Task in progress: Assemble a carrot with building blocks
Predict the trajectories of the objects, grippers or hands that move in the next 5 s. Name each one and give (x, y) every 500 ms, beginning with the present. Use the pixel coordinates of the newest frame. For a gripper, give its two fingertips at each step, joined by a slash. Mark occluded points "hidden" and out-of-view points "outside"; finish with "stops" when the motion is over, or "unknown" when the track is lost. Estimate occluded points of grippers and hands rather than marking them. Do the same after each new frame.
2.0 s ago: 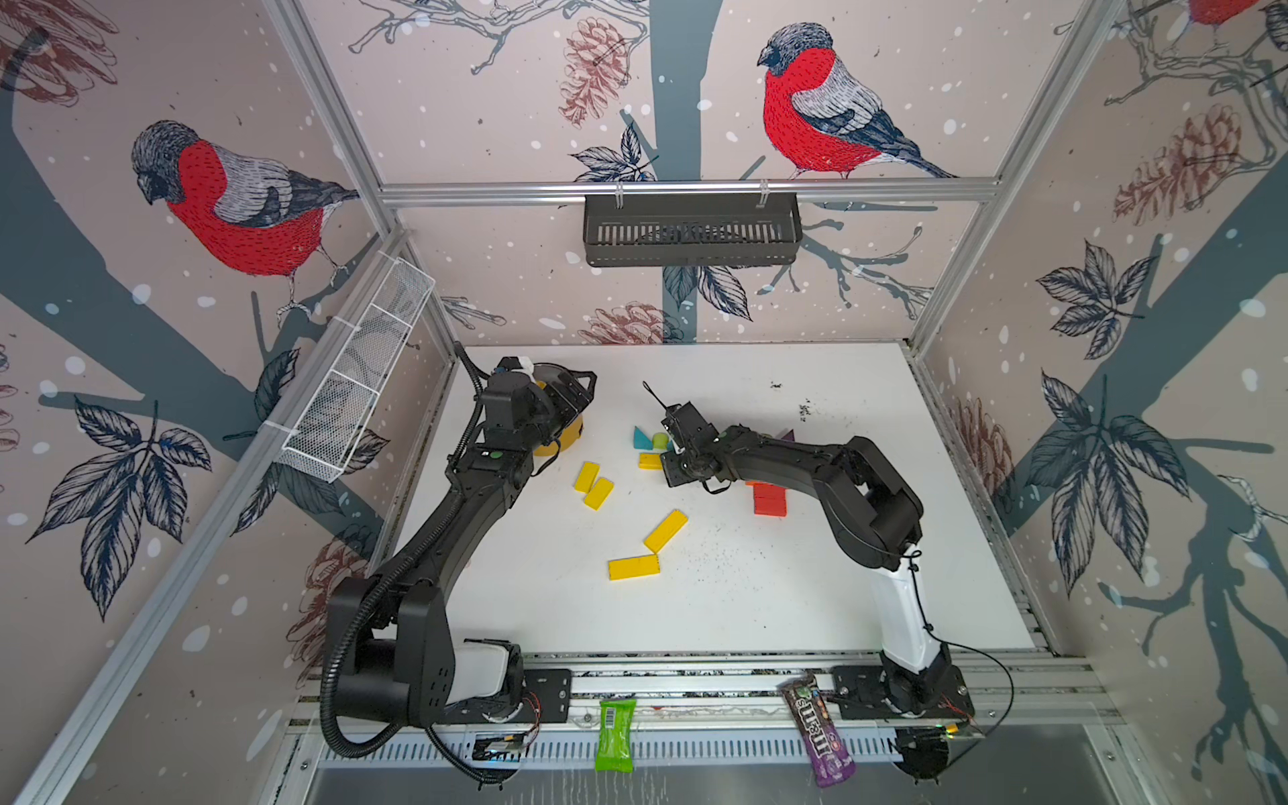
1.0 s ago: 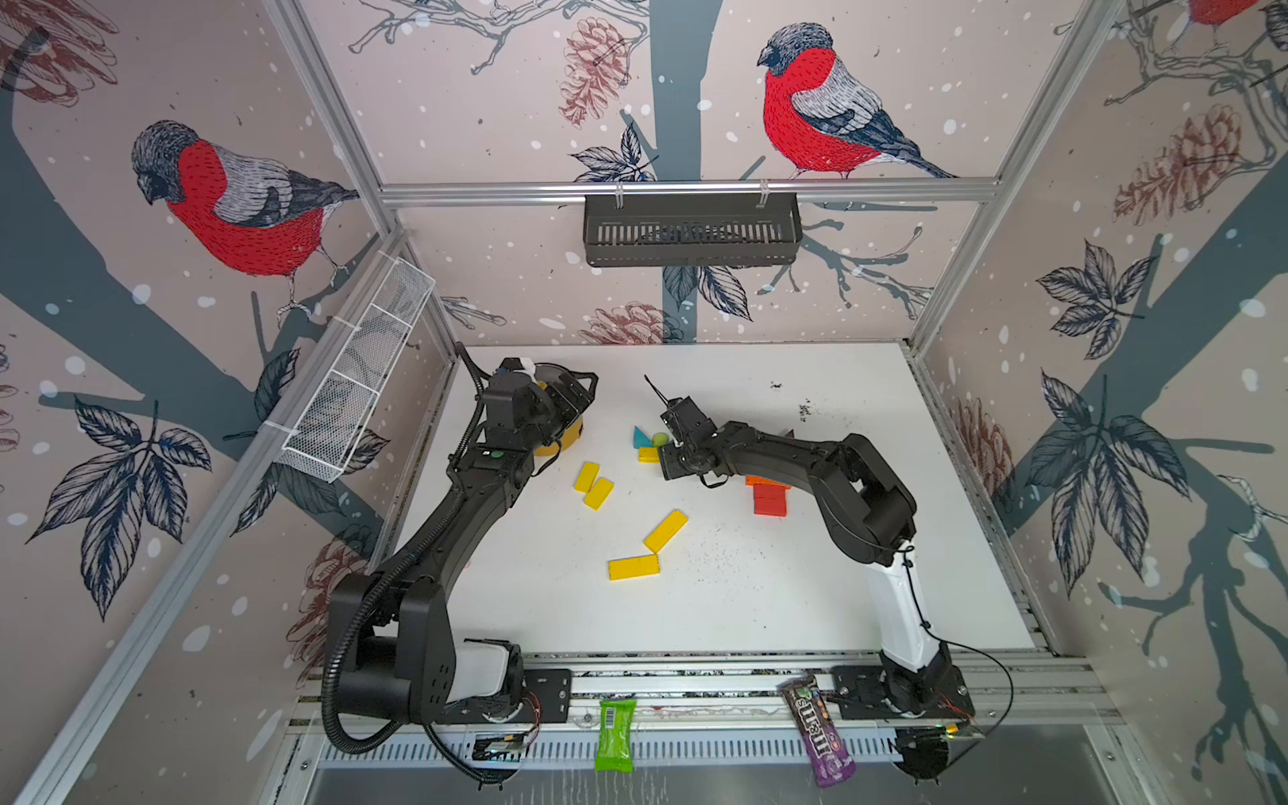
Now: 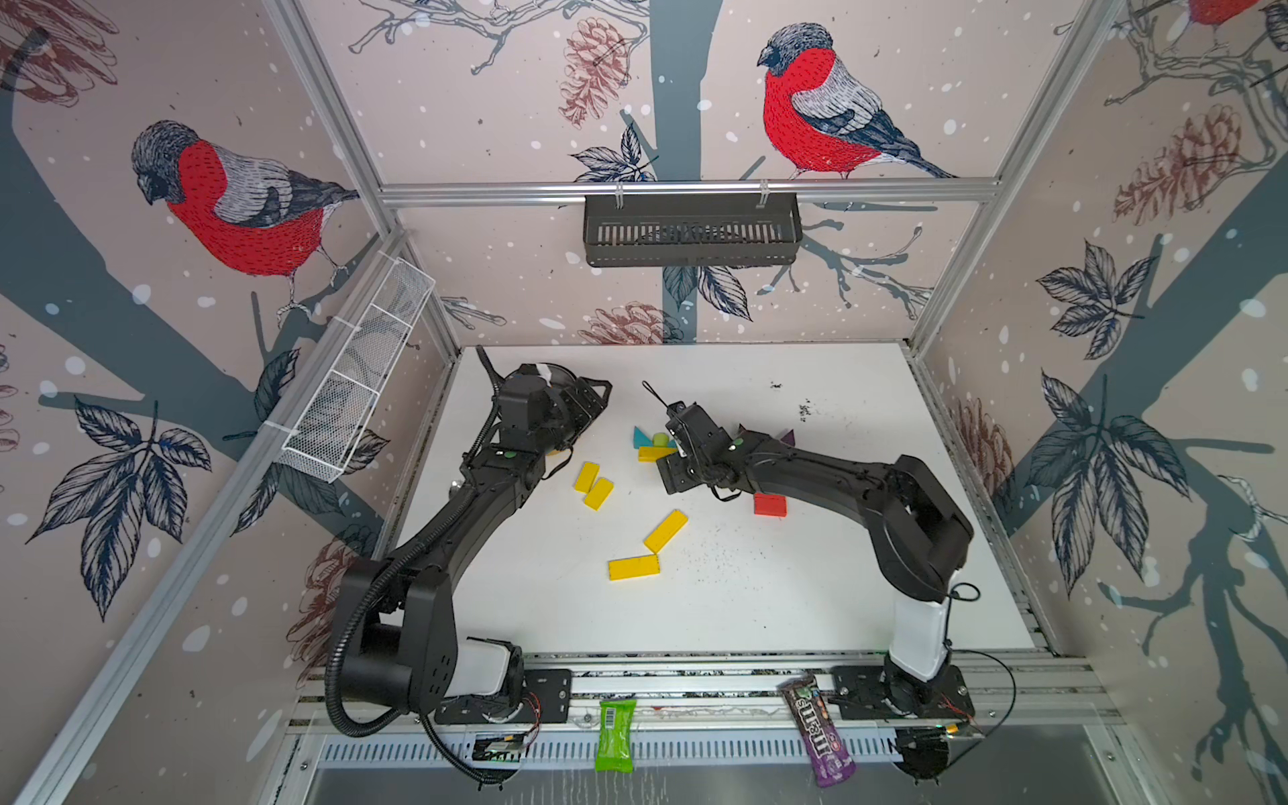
long yellow block: (664, 529) (664, 529) hidden hidden hidden hidden hidden hidden hidden hidden (660, 477)
robot's left gripper: (587, 412)/(611, 385) (637, 438)/(665, 414) (616, 429)/(642, 403) (615, 429)/(641, 404) (598, 420)/(625, 394) (589, 414)/(615, 388) (579, 410)/(605, 383) stops
robot's right gripper: (663, 472)/(699, 459) (680, 524)/(718, 500) (651, 551)/(685, 516) (653, 543)/(684, 514) (658, 499)/(697, 483) (647, 485)/(687, 481) (643, 472)/(683, 471) (638, 472)/(677, 471) (636, 479)/(681, 477) (651, 475)/(685, 470) (655, 492)/(688, 481)

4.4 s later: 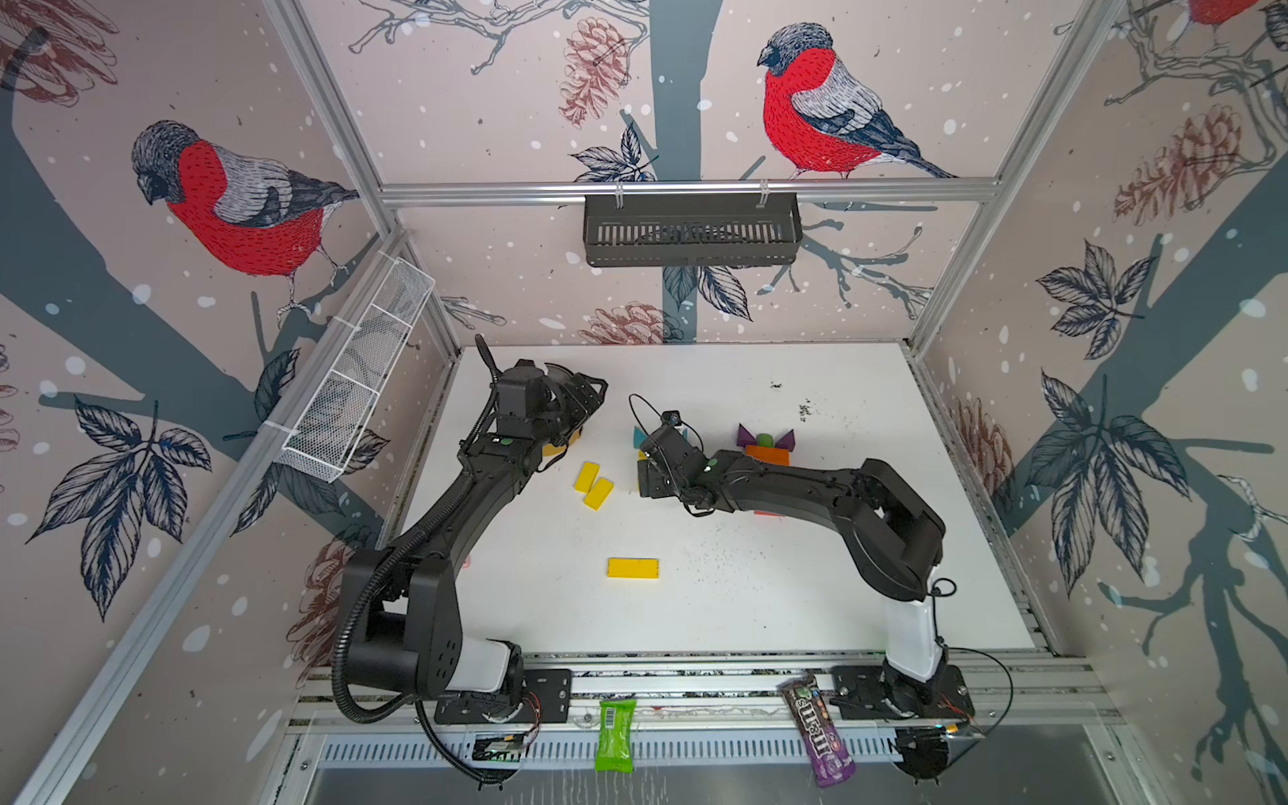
robot's right gripper: (644, 473)/(683, 469) (655, 496)/(689, 484) (659, 487)/(689, 477) (658, 485)/(685, 475) (657, 482)/(684, 472) (658, 478)/(686, 467) (658, 477)/(686, 465) (671, 483)/(700, 470) (672, 477)/(701, 465) (669, 474)/(699, 462) (655, 479)/(687, 464)

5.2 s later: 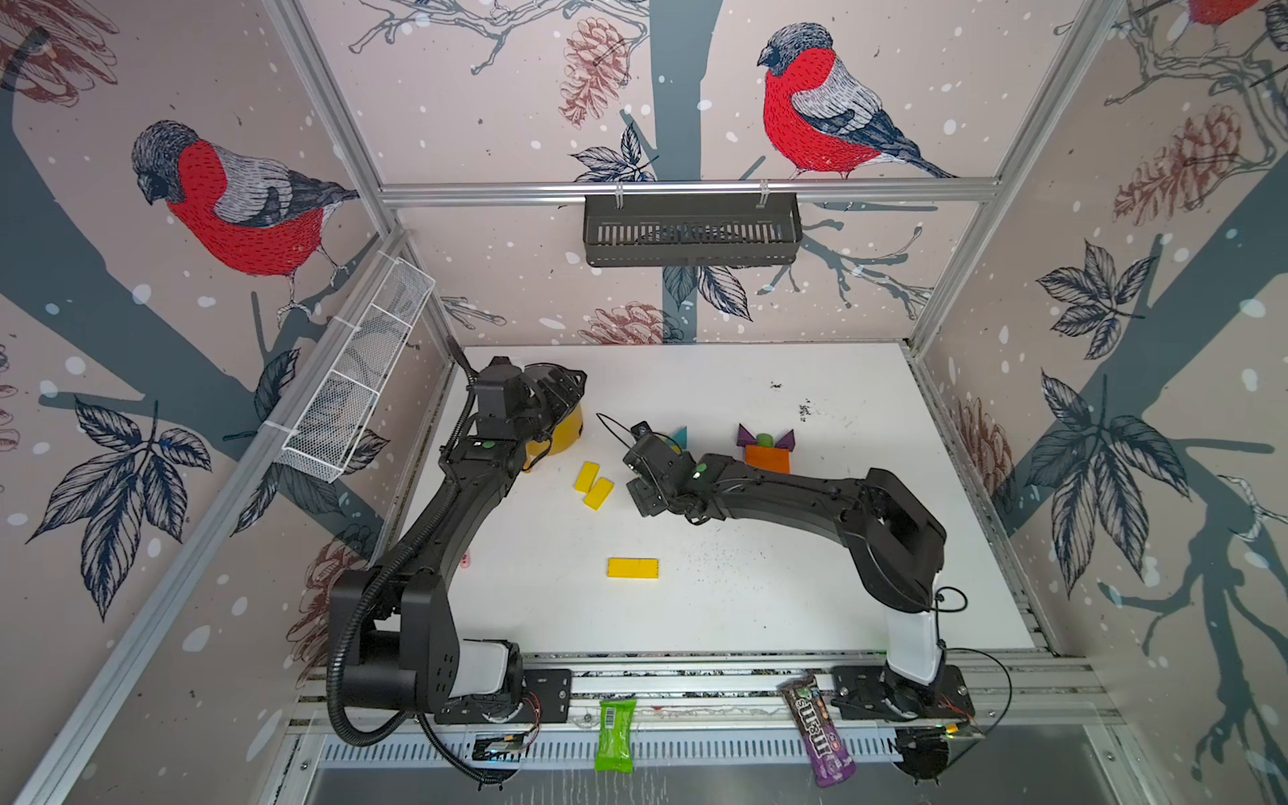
long yellow block: (632, 568) hidden hidden hidden (644, 561) hidden hidden hidden hidden (648, 545) hidden
robot's left gripper: (560, 404)/(583, 374) (513, 396)/(535, 362) (517, 400)/(539, 367) (532, 400)/(554, 368) (536, 401)/(558, 370) (536, 401)/(559, 370) (539, 402)/(562, 372) (540, 403)/(563, 372) (544, 404)/(567, 373) (547, 404)/(570, 374) (601, 394)/(628, 372)
robot's right gripper: (639, 490)/(675, 470) (610, 567)/(653, 536) (626, 574)/(670, 545) (640, 575)/(683, 544) (671, 559)/(714, 533) (623, 574)/(663, 539) (621, 573)/(662, 542) (633, 568)/(675, 539) (654, 562)/(697, 536) (649, 557)/(691, 528) (632, 561)/(672, 532)

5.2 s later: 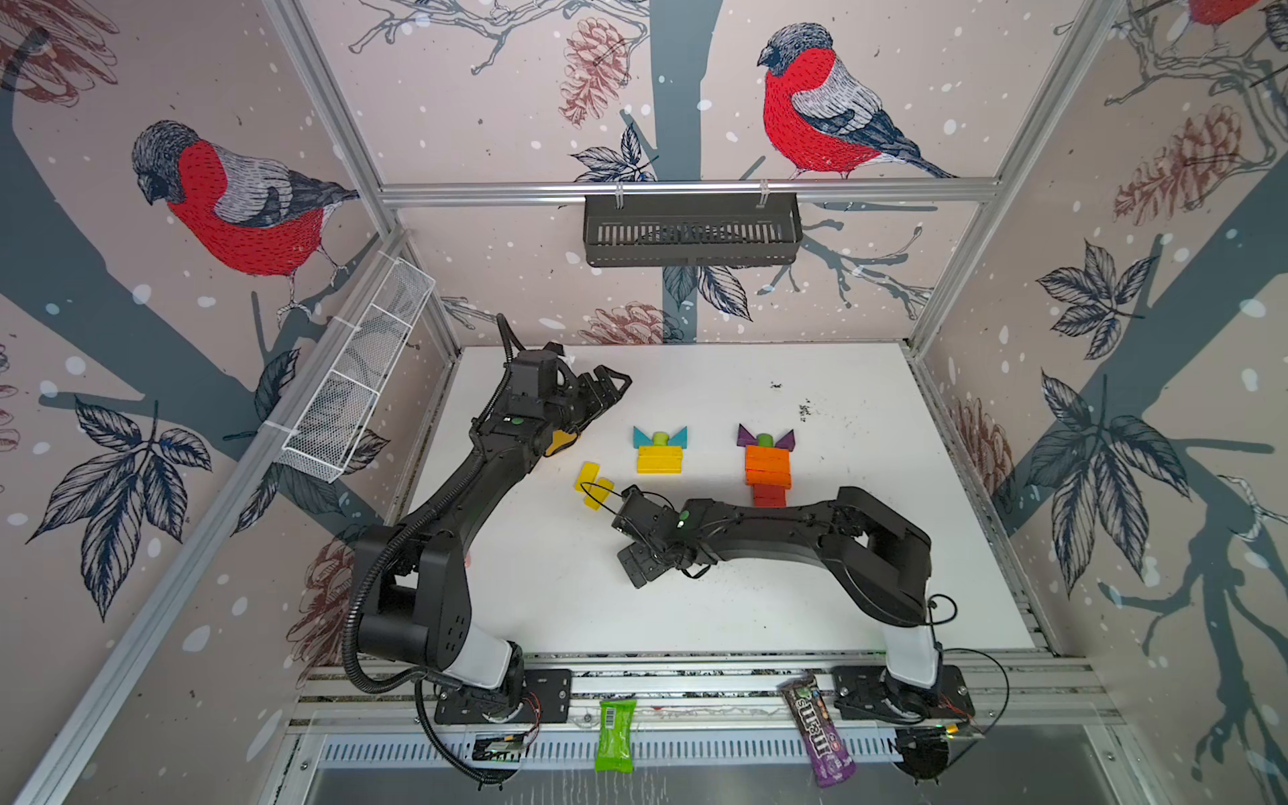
robot's left gripper: (603, 402)/(630, 380) (601, 402)/(628, 380) (597, 402)/(625, 379) (577, 403)/(603, 377) (577, 402)/(601, 376) (578, 403)/(602, 377) (596, 410)/(621, 385) stops
robot's right gripper: (632, 566)/(673, 538) (627, 558)/(669, 534) (646, 531)/(686, 512) (649, 490)/(691, 485) (640, 489)/(686, 487) (647, 478)/(691, 473) (665, 508)/(696, 494) (661, 501)/(688, 488) stops

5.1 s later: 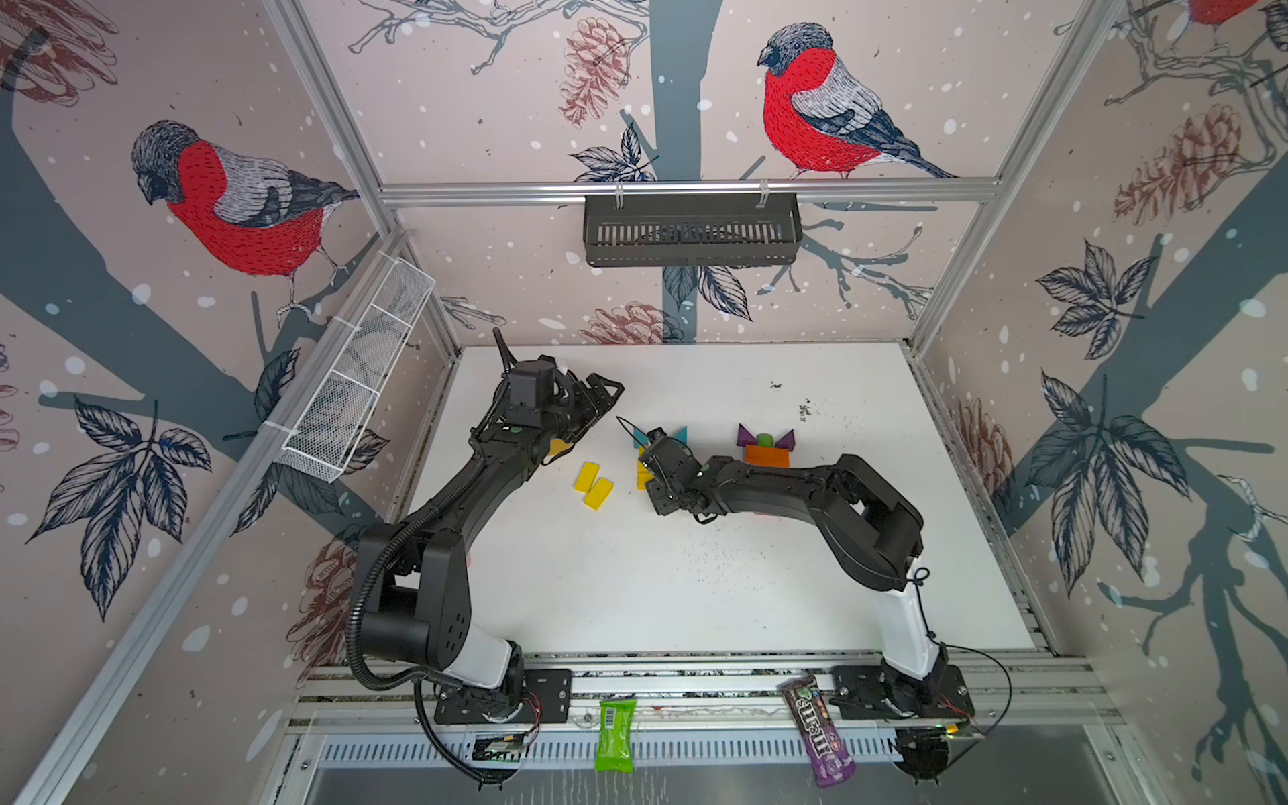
robot's left gripper: (598, 412)/(622, 387) (598, 412)/(623, 388) (600, 413)/(624, 388) (600, 413)/(624, 388) (600, 413)/(625, 389) (597, 409)/(621, 385) (513, 383)/(538, 351) (495, 394)/(518, 359) (501, 394)/(521, 360) (502, 394)/(522, 361) (567, 396)/(589, 369)
robot's right gripper: (656, 492)/(684, 479) (661, 494)/(691, 480) (666, 490)/(696, 477) (665, 489)/(696, 475) (663, 487)/(695, 473) (653, 481)/(686, 465) (608, 486)/(642, 457) (583, 511)/(611, 473) (584, 499)/(606, 471) (588, 500)/(607, 479) (646, 488)/(673, 477)

